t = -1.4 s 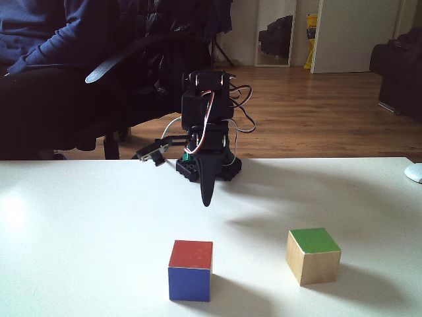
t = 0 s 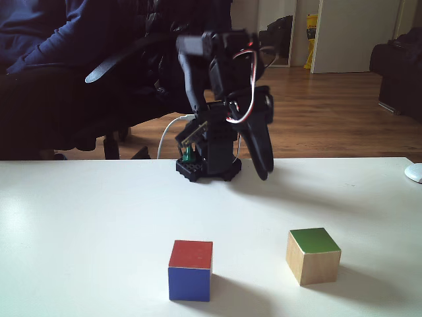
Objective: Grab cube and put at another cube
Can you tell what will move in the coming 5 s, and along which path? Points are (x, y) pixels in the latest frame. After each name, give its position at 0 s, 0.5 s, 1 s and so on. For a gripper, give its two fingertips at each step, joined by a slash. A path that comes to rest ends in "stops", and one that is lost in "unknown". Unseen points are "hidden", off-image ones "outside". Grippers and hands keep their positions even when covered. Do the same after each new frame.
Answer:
wooden cube with green top: (313, 256) (313, 256) (313, 256) (313, 256) (312, 255) (311, 255) (302, 240) (251, 188) (196, 219) (195, 223) (190, 224)
black robot gripper: (264, 179)/(270, 171) (297, 199)/(284, 192) (318, 239)/(296, 218) (330, 255)/(304, 228) (324, 264)/(305, 238) (320, 272)/(305, 247) (311, 256)/(297, 234) (253, 195)/(249, 184) (194, 230)/(198, 215) (193, 234)/(198, 218) (187, 236)/(194, 220)

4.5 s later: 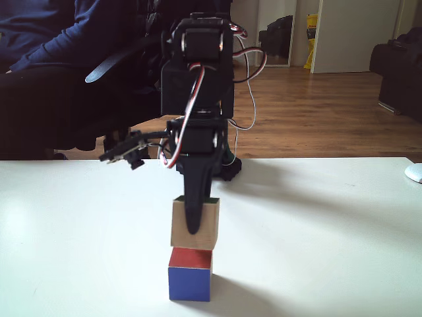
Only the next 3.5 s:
wooden cube with green top: (195, 223) (190, 224) (191, 227) (189, 232) stops
black robot gripper: (193, 234)/(198, 218) (187, 236)/(194, 220) (187, 238)/(195, 221) (193, 214)/(203, 199) (229, 131)/(232, 127) (221, 159)/(222, 154) (212, 186)/(213, 181) (207, 203)/(207, 197)

